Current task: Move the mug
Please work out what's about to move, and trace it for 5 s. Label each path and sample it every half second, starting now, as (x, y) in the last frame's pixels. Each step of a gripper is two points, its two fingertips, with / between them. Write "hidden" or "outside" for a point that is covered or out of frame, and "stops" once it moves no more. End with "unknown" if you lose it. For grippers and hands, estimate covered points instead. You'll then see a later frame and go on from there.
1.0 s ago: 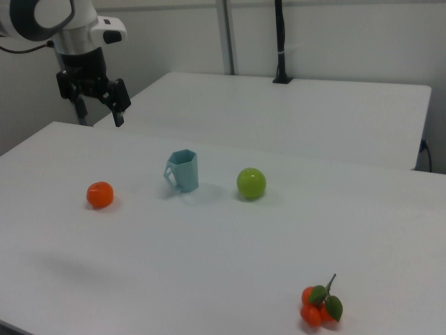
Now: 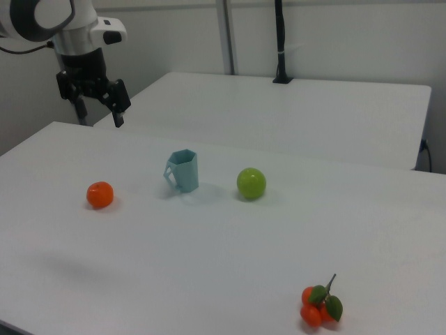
gripper: (119, 125)/(85, 117) (119, 125)/(86, 118) (121, 129)/(93, 118) (132, 130)/(112, 117) (149, 143)/(130, 130) (164, 155)/(145, 144) (171, 165)/(154, 157) (174, 176)/(159, 169) (176, 178)/(164, 174) (174, 177)/(169, 175) (178, 171)/(172, 169)

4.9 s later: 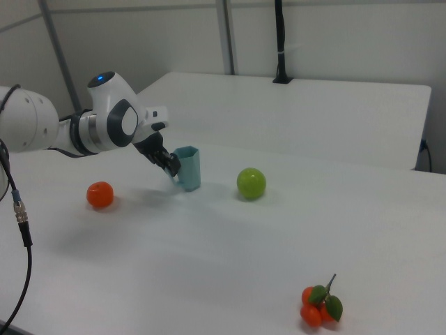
light blue hexagonal mug: (185, 168) (172, 163) (158, 157) (150, 169) (149, 202) (147, 235) (147, 246) stops
gripper: (176, 175)/(171, 173) (178, 143)/(172, 141) (154, 142)/(147, 140) (136, 177)/(126, 176) (127, 227)/(117, 227) (139, 249)/(129, 249) (142, 252)/(132, 251) (144, 260)/(127, 259) (152, 251)/(117, 248) (125, 155)/(92, 149) (117, 133)/(87, 125)

